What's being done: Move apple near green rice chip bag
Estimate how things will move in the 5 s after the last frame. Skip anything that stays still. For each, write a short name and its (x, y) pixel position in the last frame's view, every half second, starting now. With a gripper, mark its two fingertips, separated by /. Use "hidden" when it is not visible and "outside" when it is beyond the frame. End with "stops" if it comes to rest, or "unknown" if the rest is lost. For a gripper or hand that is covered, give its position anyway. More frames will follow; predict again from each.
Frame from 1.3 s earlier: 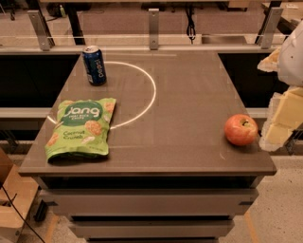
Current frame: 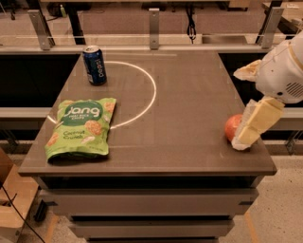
red apple: (241, 130) (241, 130) (241, 130) (240, 130) (237, 127) (231, 117) (215, 118) (195, 125) (167, 131) (144, 134) (125, 139)
robot gripper: (238, 145)/(235, 74) (236, 148)/(238, 84) (236, 149)/(238, 97) (237, 147)/(236, 112) (235, 144)/(232, 114) (228, 134)/(226, 104) (213, 136)/(211, 105) (194, 144)/(190, 112) (167, 151)/(161, 117) (144, 154)/(139, 119) (126, 159)/(122, 123)

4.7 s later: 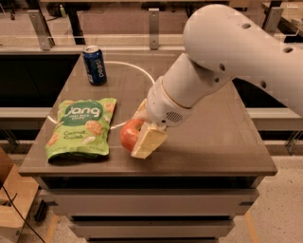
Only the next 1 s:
red apple: (136, 135) (123, 140) (116, 144)
robot gripper: (137, 155)/(132, 120) (124, 160)/(119, 125) (116, 163)/(111, 128)

